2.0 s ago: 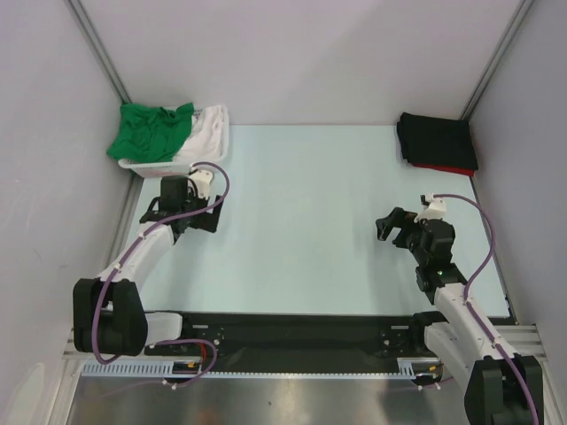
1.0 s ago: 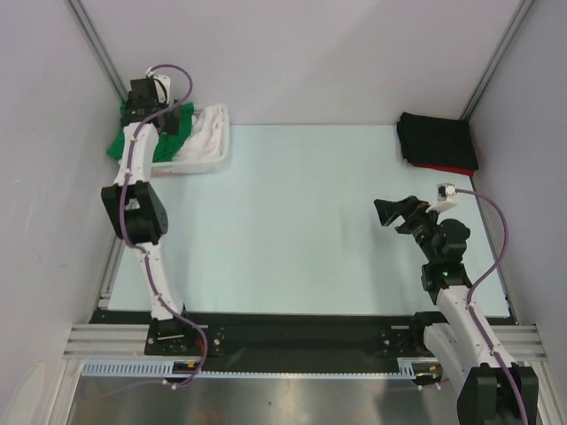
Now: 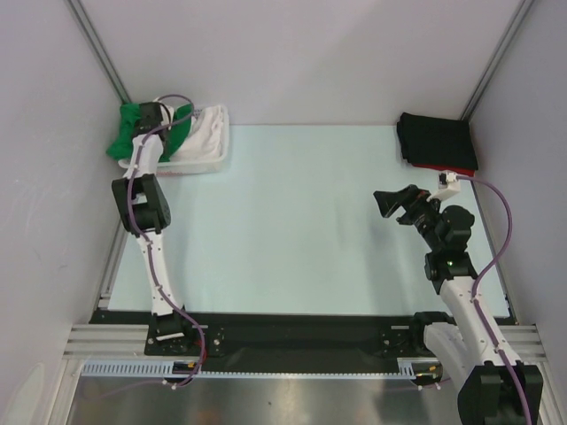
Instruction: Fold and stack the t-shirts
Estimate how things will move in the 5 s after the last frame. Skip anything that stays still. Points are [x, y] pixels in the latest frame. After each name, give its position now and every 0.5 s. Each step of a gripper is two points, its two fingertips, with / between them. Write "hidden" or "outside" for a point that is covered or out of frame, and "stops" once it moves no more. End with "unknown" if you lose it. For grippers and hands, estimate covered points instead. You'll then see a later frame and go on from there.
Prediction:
green t-shirt: [149, 133] [149, 133] [233, 202] [277, 251] [276, 248] [276, 248] [276, 248] [288, 235] [315, 231] [320, 231] [313, 205]
robot's left gripper: [154, 152]/[154, 152] [137, 91]/[137, 91] [221, 148]/[221, 148] [268, 187]/[268, 187] [229, 152]/[250, 159] [176, 181]/[202, 187] [177, 190]/[203, 198] [180, 192]/[204, 201] [265, 246]/[273, 267] [258, 237]/[266, 252] [258, 249]/[258, 249]
robot's right gripper: [376, 192]/[398, 195] [380, 192]/[403, 193] [368, 194]/[388, 192] [326, 215]/[348, 205] [283, 255]/[302, 239] [253, 287]/[263, 270] [274, 273]/[274, 273] [306, 209]/[306, 209] [379, 234]/[379, 234] [376, 231]/[376, 231] [374, 214]/[374, 214]

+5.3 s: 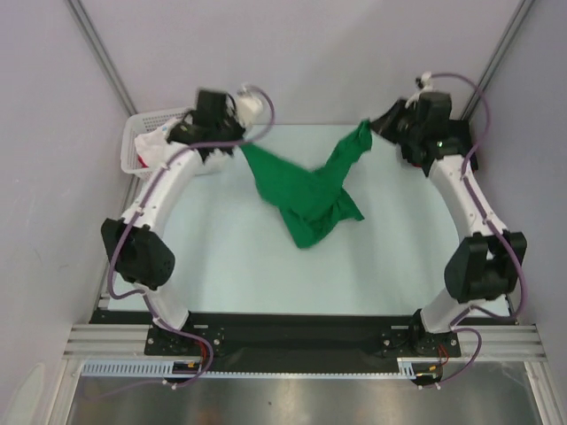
green t-shirt: [308, 186] [294, 135] [292, 174] [307, 204] [324, 239] [316, 236] [312, 214] [311, 208] stops
robot's left gripper: [235, 143]/[235, 143] [189, 99]/[189, 99] [201, 219]/[201, 219] [146, 153]/[146, 153] [150, 162]/[150, 162] [210, 153]/[210, 153] [224, 139]/[224, 139] [215, 122]/[237, 136] [208, 199]/[216, 220] [200, 231]/[203, 252] [208, 240]/[208, 240]
robot's right gripper: [370, 126]/[370, 126] [386, 98]/[386, 98] [365, 238]/[365, 238] [459, 168]/[459, 168] [475, 158]/[475, 158] [385, 140]/[385, 140] [370, 130]/[370, 130] [369, 105]/[390, 113] [378, 199]/[401, 210] [363, 277]/[386, 287] [375, 281]/[375, 281]

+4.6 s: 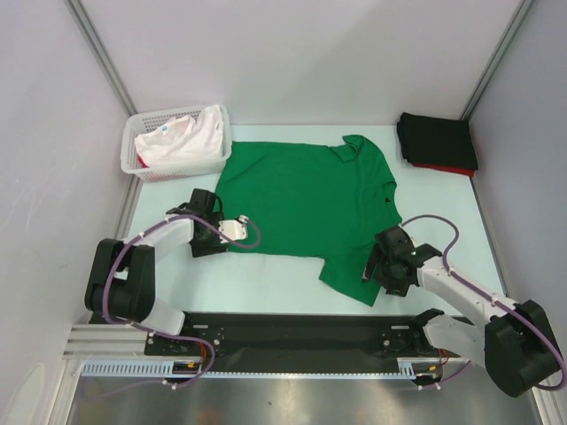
green t-shirt: [311, 208] [311, 207] [315, 211] [313, 202] [312, 197] [312, 196] [312, 196] [313, 196] [313, 198] [314, 223] [313, 231]
robot's left gripper: [200, 231]/[203, 251] [209, 241]/[209, 241] [202, 261]/[202, 261] [209, 223]/[209, 223] [211, 213]/[211, 213] [201, 193]/[214, 206] [211, 225]/[218, 242] [217, 228]/[217, 228] [217, 230]/[217, 230] [212, 258]/[212, 258] [193, 233]/[205, 259]
robot's right gripper: [364, 279]/[386, 290] [376, 280]/[376, 280] [395, 264]/[395, 264] [389, 226]/[389, 226] [388, 202]/[388, 202] [392, 192]/[405, 197] [396, 236]/[408, 244] [404, 240]/[412, 246] [410, 241]/[410, 241] [415, 258]/[415, 258] [428, 245]/[437, 260]

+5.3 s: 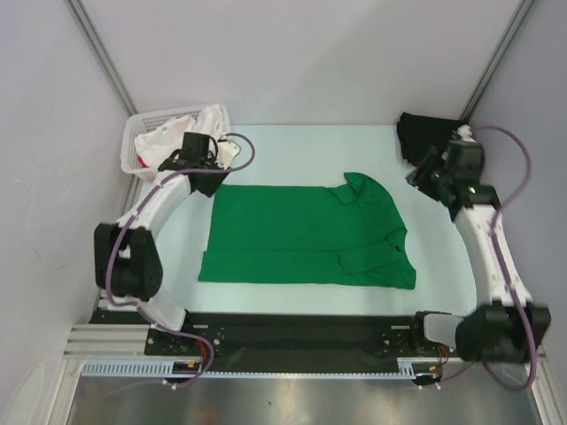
green t-shirt: [312, 235] [312, 235] [312, 235] [312, 235] [312, 236] [312, 237] [310, 242] [309, 248] stops
robot's left gripper: [204, 182]/[214, 190] [212, 185]/[222, 192] [214, 184]/[224, 191] [222, 190]/[222, 190] [218, 195]/[218, 195] [214, 190]/[214, 190] [211, 203]/[211, 203] [209, 223]/[213, 238] [205, 230]/[207, 245] [208, 235]/[208, 235] [205, 214]/[205, 214]
robot's right gripper: [409, 178]/[420, 185] [354, 161]/[362, 162] [344, 171]/[354, 172] [351, 175]/[351, 175] [374, 172]/[374, 172] [375, 174]/[375, 174] [397, 206]/[397, 206] [394, 234]/[394, 234] [394, 231]/[394, 231] stops

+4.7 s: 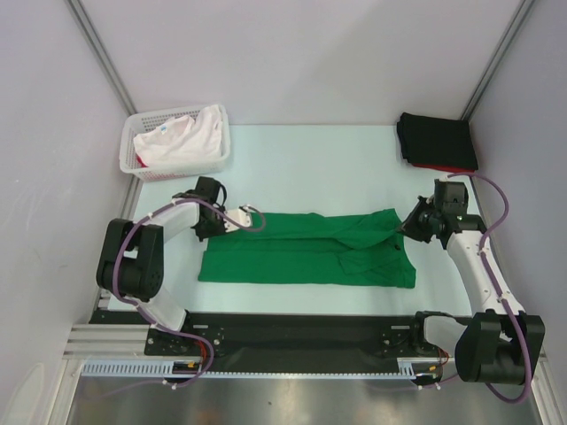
robot's left gripper: [208, 234]/[208, 234] [204, 218]/[204, 218] [223, 194]/[229, 211] [326, 207]/[328, 223] [351, 231]/[351, 241] [353, 231]/[353, 237] [351, 240]/[351, 240] [341, 240]/[341, 240] [333, 256]/[333, 256] [322, 248]/[318, 264] [216, 196]/[230, 208]
robot's right gripper: [398, 229]/[398, 229] [398, 229]/[398, 229] [391, 219]/[391, 219] [382, 199]/[382, 199] [379, 200]/[379, 200] [379, 200]/[379, 200] [381, 201]/[381, 201] [389, 224]/[389, 224] [387, 261]/[387, 261] [394, 248]/[406, 258] [394, 220]/[407, 228]

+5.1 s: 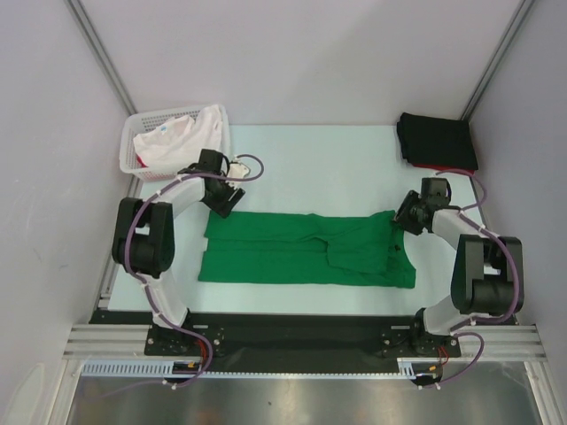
green t-shirt: [309, 249] [312, 240] [305, 234] [305, 234] [302, 234] [306, 225] stops
robot's left gripper: [213, 203]/[227, 214] [219, 213]/[219, 213] [199, 227]/[208, 234] [198, 223]/[210, 231] [213, 234]/[213, 234] [251, 275]/[251, 276] [276, 284]/[276, 295] [246, 266]/[253, 291] [233, 249]/[246, 275] [233, 250]/[246, 276] [266, 280]/[263, 303]
robot's right gripper: [392, 220]/[401, 226] [392, 206]/[392, 206] [370, 168]/[380, 172] [401, 212]/[414, 220] [395, 221]/[395, 221] [354, 154]/[354, 154] [342, 138]/[350, 144] [357, 145]/[370, 152] [333, 258]/[348, 262] [326, 295]/[327, 295] [343, 297]/[343, 297]

